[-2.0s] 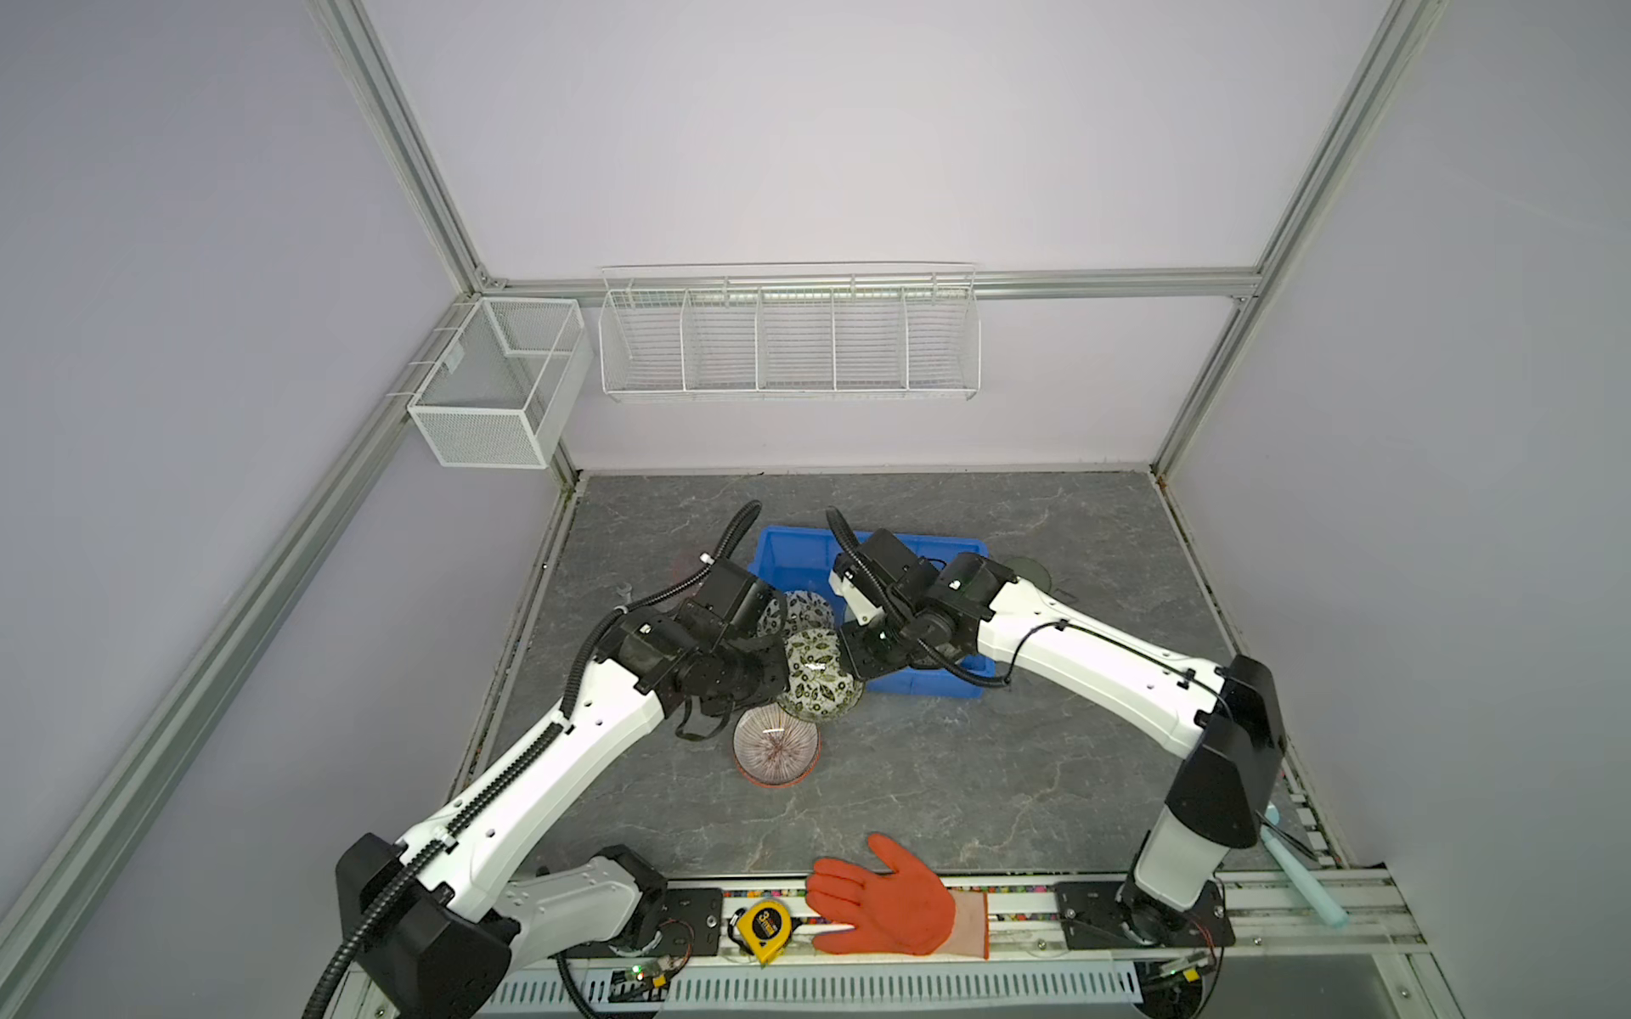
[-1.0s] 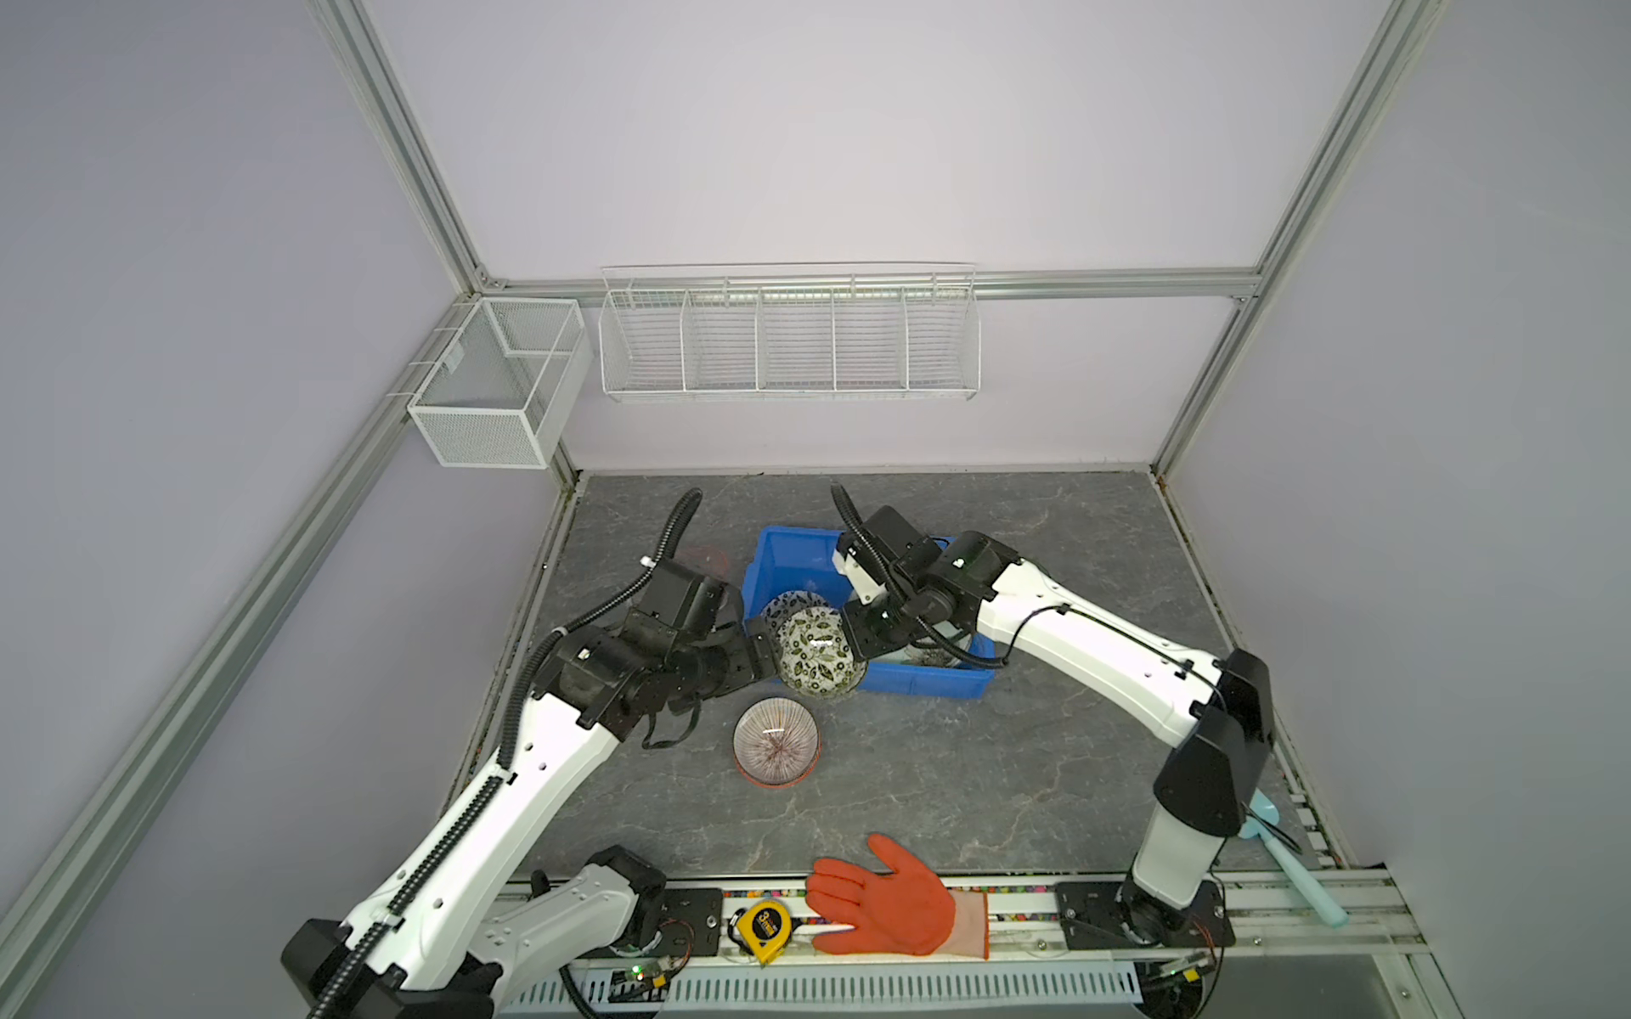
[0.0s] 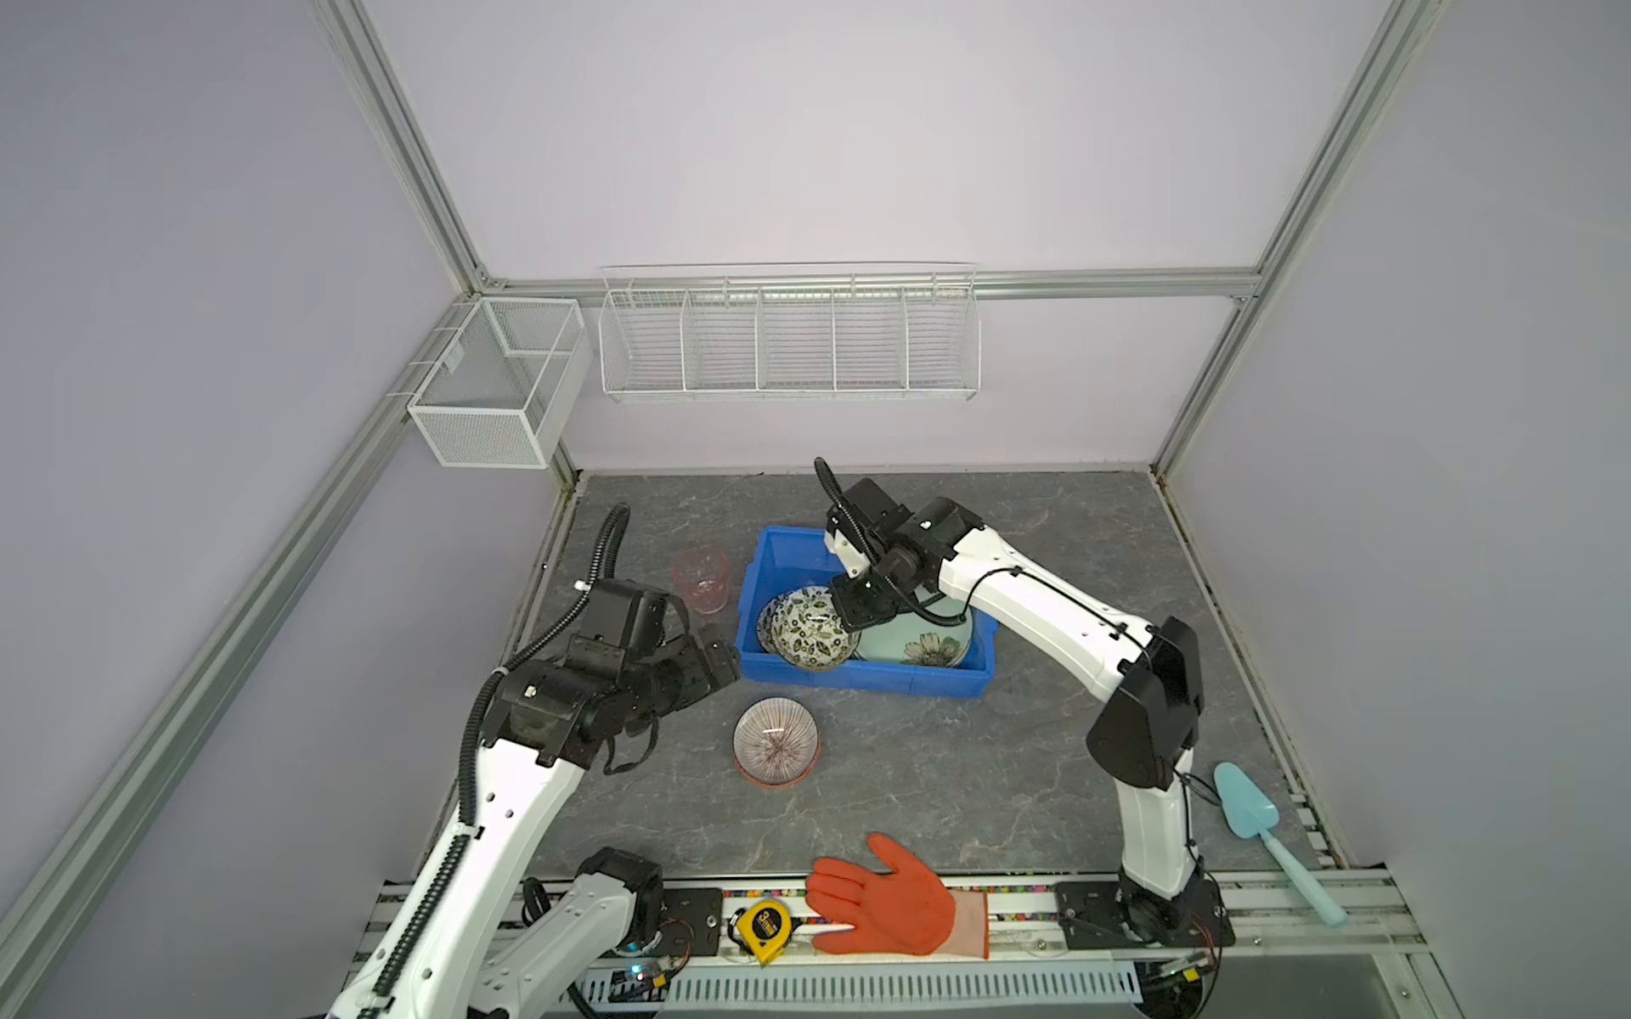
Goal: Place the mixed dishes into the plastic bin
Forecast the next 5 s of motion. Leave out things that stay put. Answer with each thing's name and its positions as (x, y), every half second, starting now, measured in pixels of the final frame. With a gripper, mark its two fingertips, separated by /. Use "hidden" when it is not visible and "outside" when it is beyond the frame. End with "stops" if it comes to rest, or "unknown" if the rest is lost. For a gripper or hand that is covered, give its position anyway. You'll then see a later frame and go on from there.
robot's left gripper: (670, 693)/(735, 657) (666, 691)/(730, 655) (668, 692)/(732, 657) (671, 691)/(734, 656) (674, 691)/(736, 656) (678, 690)/(739, 655) (678, 690)/(740, 654) (670, 715)/(733, 679) (698, 768)/(744, 744) (718, 763)/(749, 747) (727, 766)/(751, 753)
robot's right gripper: (847, 618)/(851, 617) (844, 614)/(848, 613) (831, 603)/(835, 601) (828, 607)/(832, 606) (821, 605)/(826, 604) (816, 608)/(827, 606) (812, 599)/(838, 593) (812, 590)/(866, 575) (855, 648)/(908, 631) (876, 664)/(930, 652) (877, 663)/(930, 653)

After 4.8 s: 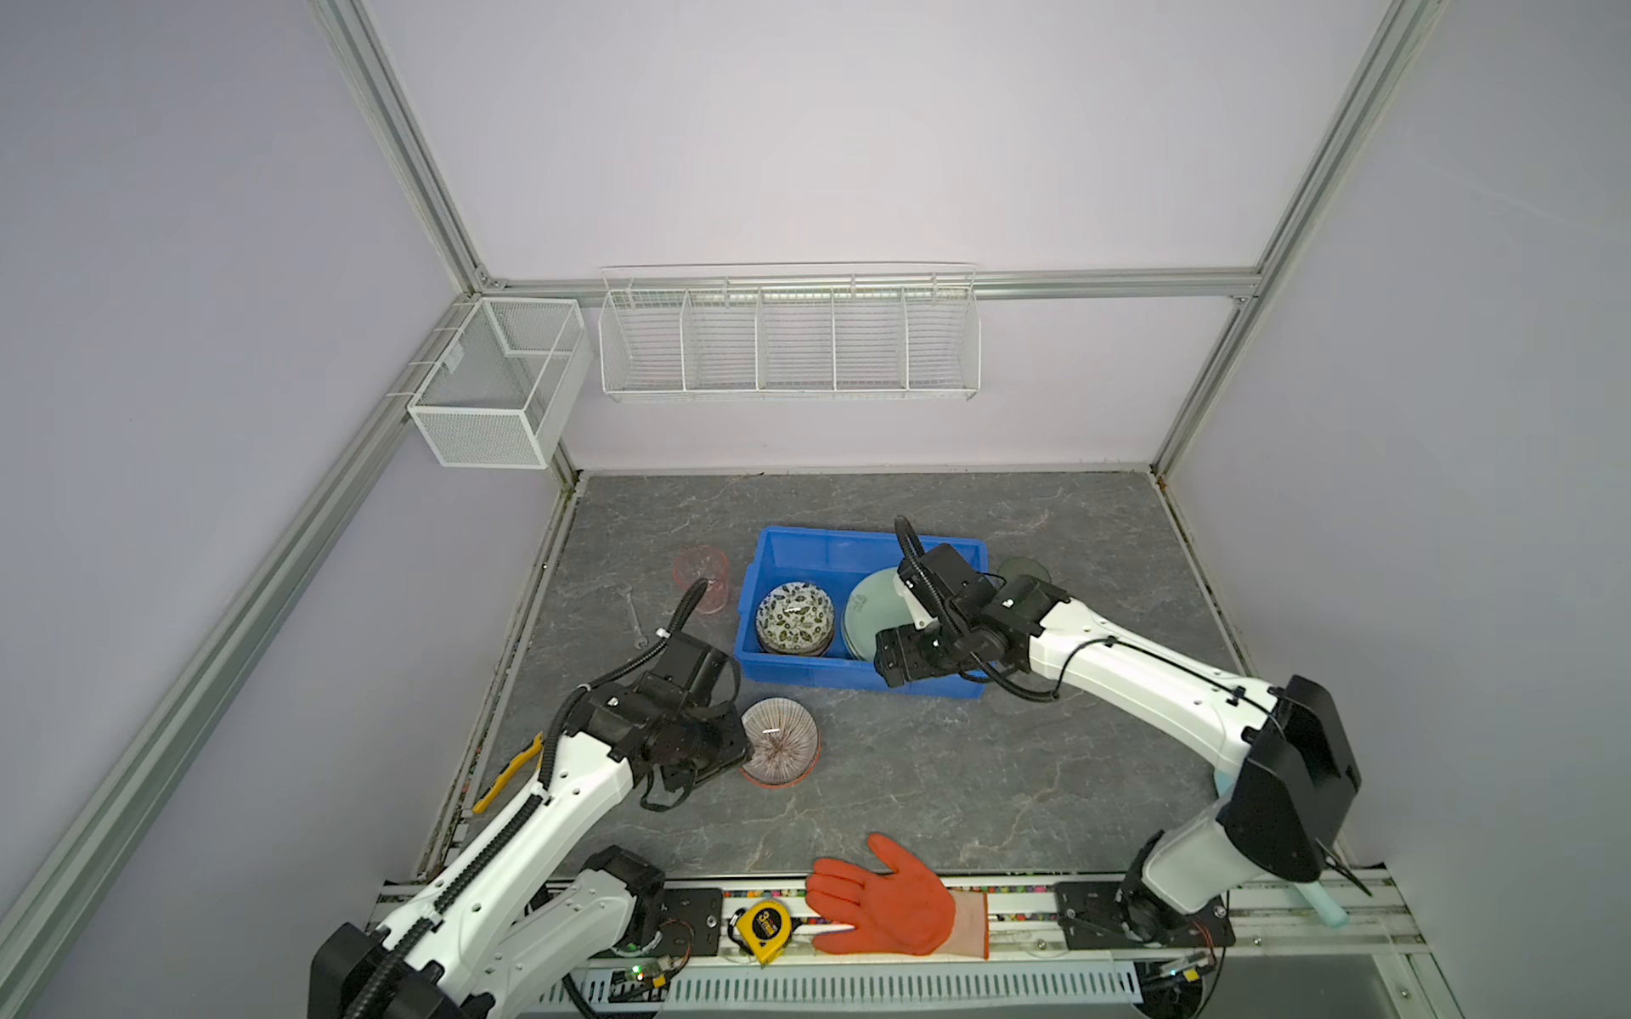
robot's left gripper: (723, 766)/(751, 751) (731, 765)/(752, 754) (734, 764)/(753, 755) (733, 766)/(750, 758) (735, 761)/(748, 756) (736, 761)/(747, 756) (738, 758)/(742, 757) (742, 747)/(744, 747) (739, 750)/(741, 749) (739, 740)/(741, 740) (741, 723)/(743, 722)
robot's right gripper: (877, 665)/(931, 654) (877, 662)/(931, 652) (879, 666)/(933, 656) (883, 670)/(937, 661) (883, 671)/(937, 661) (885, 671)/(939, 662) (885, 671)/(939, 662) (886, 670)/(940, 661) (883, 670)/(936, 662) (856, 676)/(908, 664) (816, 677)/(870, 661)

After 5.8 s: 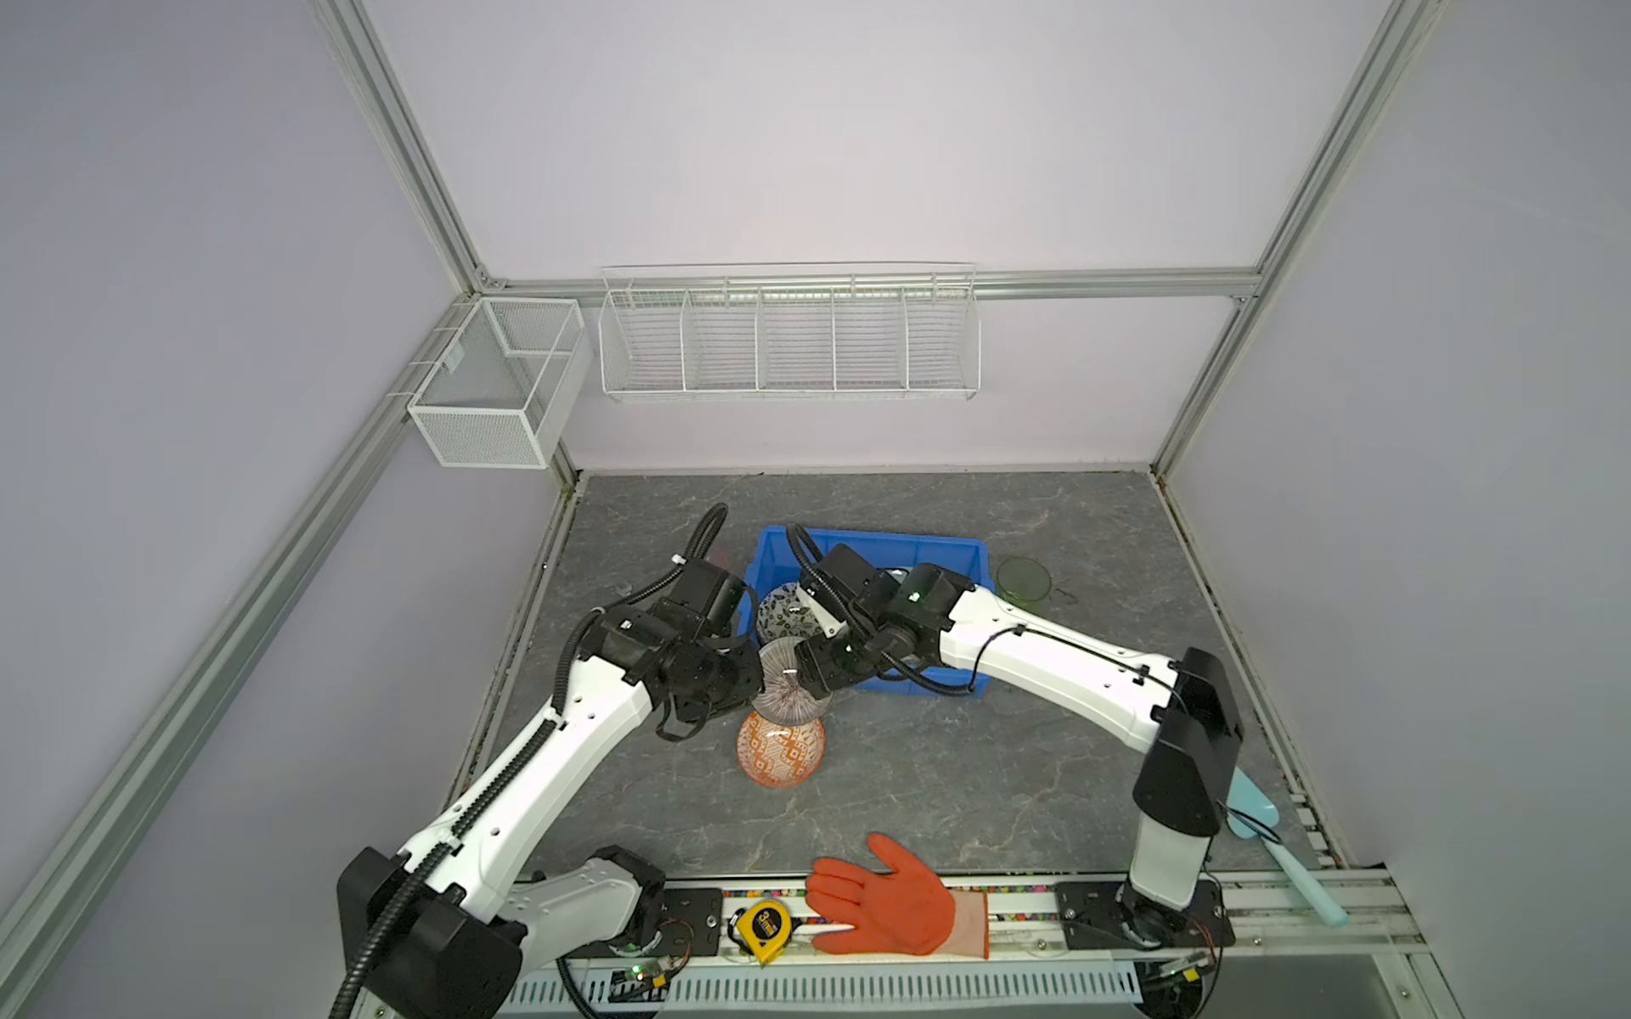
mauve striped bowl: (790, 680) (791, 680) (793, 680) (793, 667) (796, 632) (797, 600) (790, 606) stops
robot's left gripper: (751, 695)/(752, 695) (752, 694)/(754, 694) (753, 695)/(755, 695) (732, 688)/(774, 671) (650, 667)/(716, 635) (647, 685)/(716, 652) (647, 694)/(715, 660) (652, 701)/(720, 667) stops
robot's right gripper: (800, 681)/(841, 664) (810, 673)/(830, 665) (823, 668)/(827, 666) (825, 666)/(829, 664) (830, 614)/(834, 612) (827, 587)/(831, 586) (820, 595)/(824, 594) (820, 594)/(823, 592) (819, 600)/(824, 598) (818, 599)/(825, 596) (822, 593)/(834, 590)

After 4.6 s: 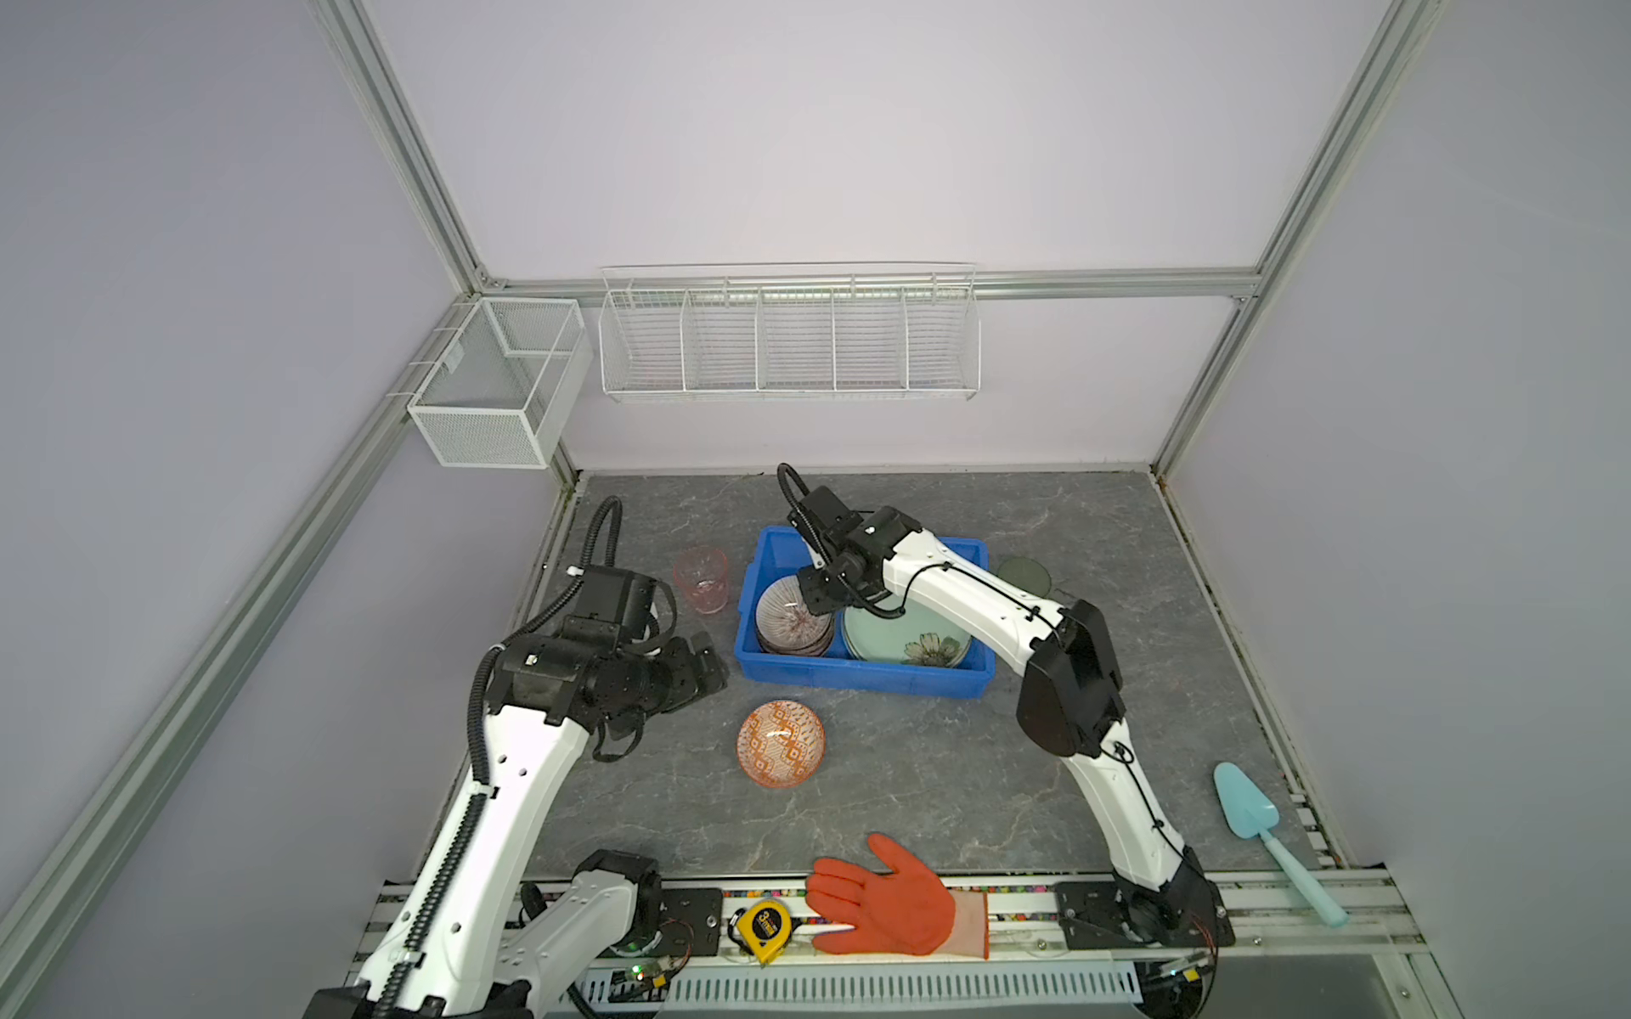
orange patterned bowl: (780, 744) (780, 744) (780, 744) (780, 744) (780, 744) (780, 744) (782, 745) (784, 746) (786, 730) (787, 703) (795, 696)
robot's left gripper: (658, 706)/(725, 672) (659, 705)/(725, 672) (661, 729)/(728, 694) (689, 784)/(749, 749) (713, 767)/(753, 743) (731, 766)/(758, 753) (741, 767)/(755, 761) (748, 767)/(750, 766) (740, 761)/(743, 761) (744, 723)/(746, 722) (758, 702)/(760, 701)
robot's right gripper: (819, 597)/(828, 594) (824, 597)/(836, 593) (824, 591)/(867, 578) (859, 623)/(913, 604) (897, 652)/(952, 635) (919, 659)/(976, 644) (928, 662)/(985, 650) (925, 664)/(983, 653) (885, 664)/(943, 647) (835, 675)/(882, 653) (816, 679)/(848, 665)

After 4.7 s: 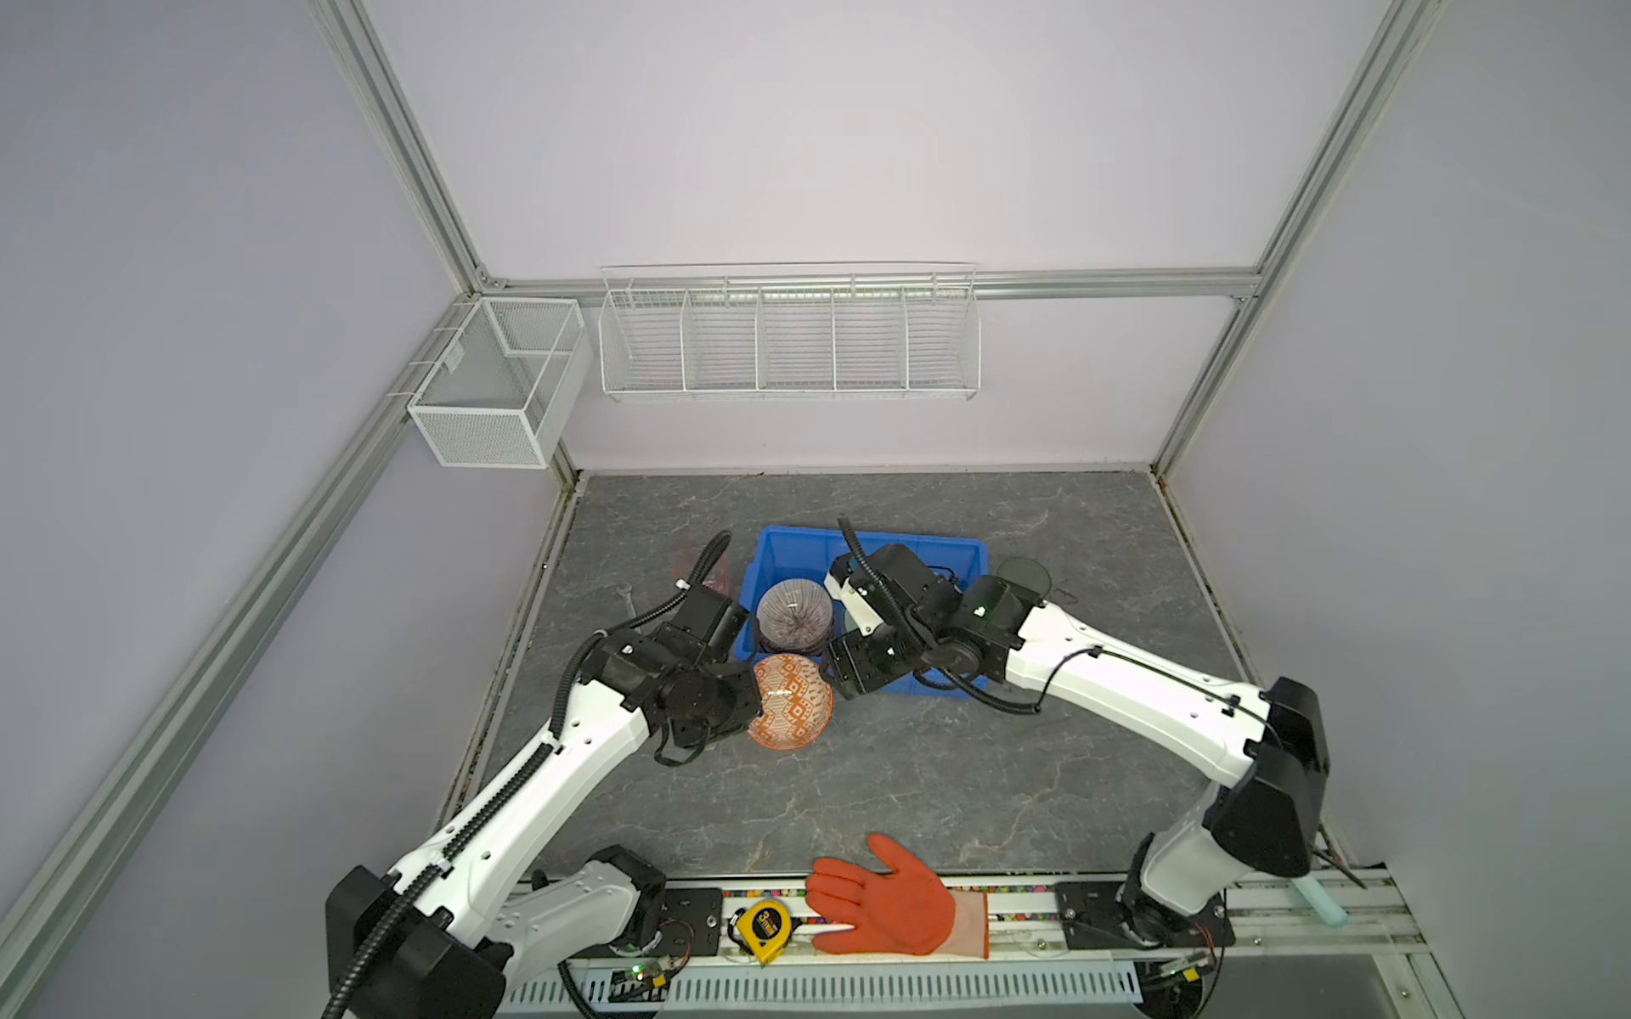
orange patterned bowl: (790, 701) (798, 693) (803, 688) (802, 688) (800, 688) (801, 678) (800, 646) (791, 602) stops
robot's left gripper: (746, 719)/(748, 718) (762, 703)/(764, 702) (761, 703)/(763, 703) (760, 703)/(762, 702) (756, 701)/(767, 697) (740, 694)/(791, 675) (678, 676)/(745, 643) (618, 685)/(686, 646) (618, 658)/(688, 630) (621, 661)/(690, 635) (631, 659)/(698, 635)
robot's right gripper: (822, 673)/(864, 653) (813, 673)/(838, 662) (818, 668)/(832, 662) (820, 668)/(832, 663) (827, 672)/(831, 670) (831, 672)/(835, 669) (828, 625)/(833, 623) (822, 585)/(826, 584) (827, 593)/(831, 592) (821, 596)/(831, 594) (811, 594)/(844, 585)

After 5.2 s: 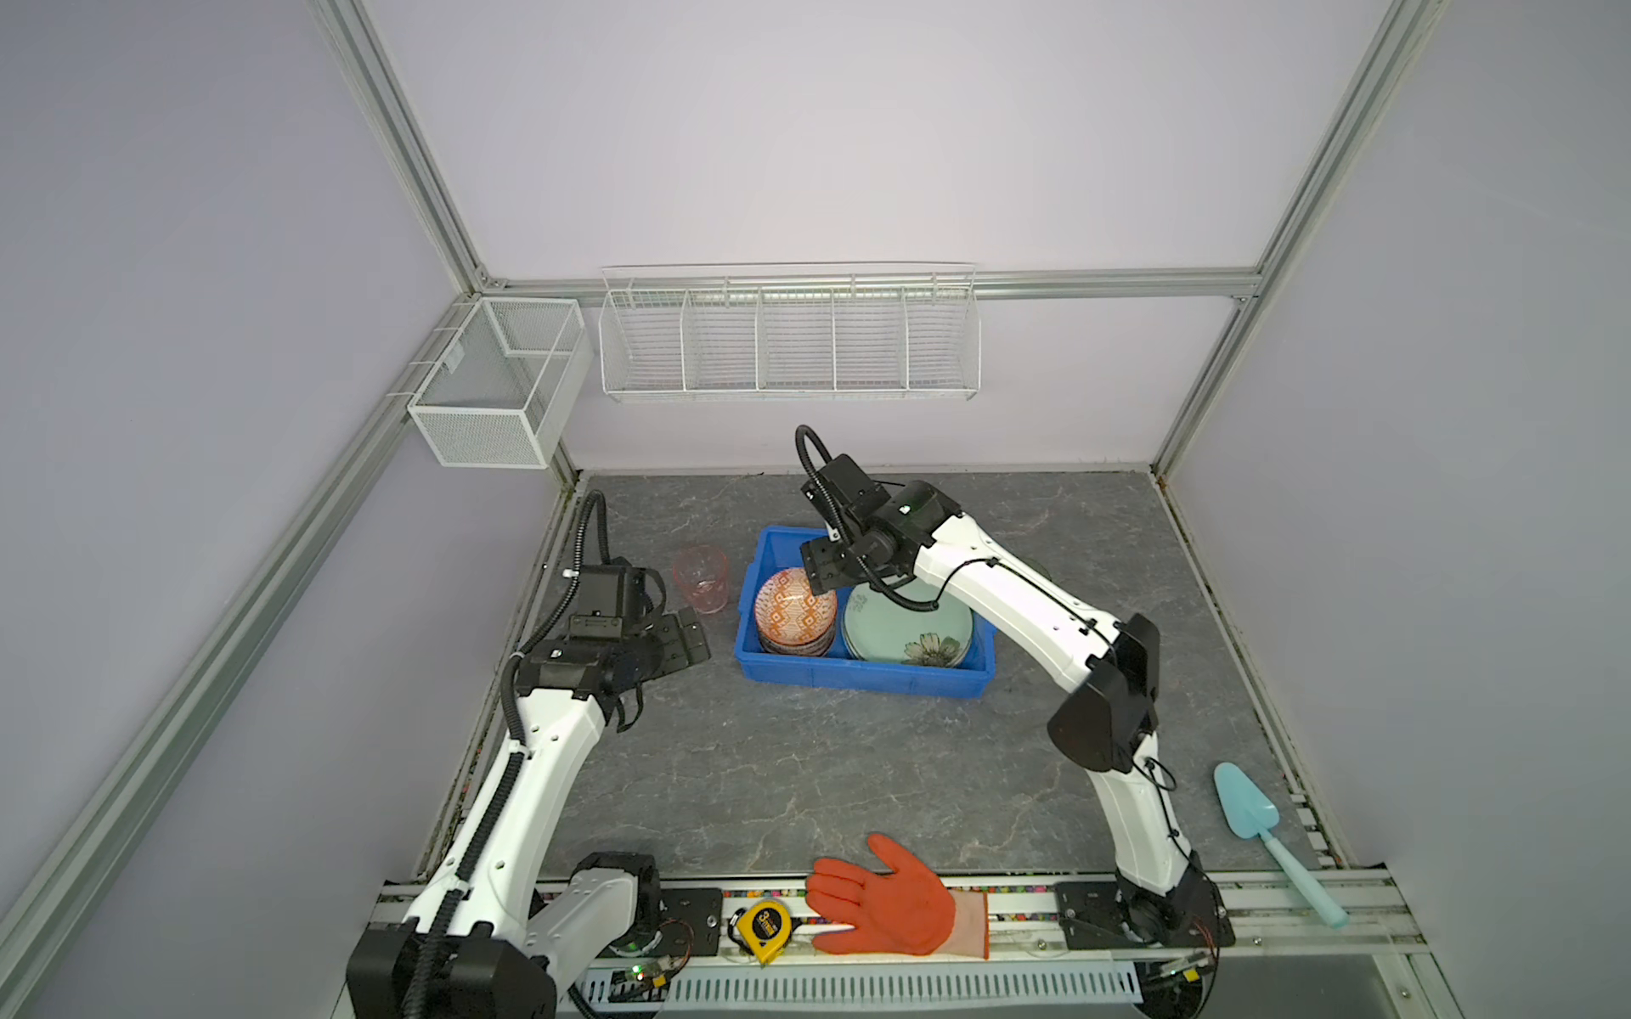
pink transparent cup: (701, 581) (701, 581) (701, 581) (701, 581) (701, 581) (701, 581) (705, 583) (752, 557) (809, 524) (832, 534) (833, 548)
robot's left gripper: (633, 658)/(700, 634) (623, 660)/(690, 634) (621, 629)/(681, 599) (654, 580)/(701, 558) (670, 584)/(691, 574) (678, 580)/(687, 576) (684, 585)/(685, 584) (690, 513)/(692, 513) (778, 500)/(779, 500) (809, 527)/(811, 527) (811, 544)/(812, 544)
robot's right gripper: (812, 573)/(860, 561) (899, 544)/(959, 533) (979, 572)/(1039, 573) (992, 570)/(1050, 569) (1011, 592)/(1071, 593) (1014, 595)/(1075, 597) stops

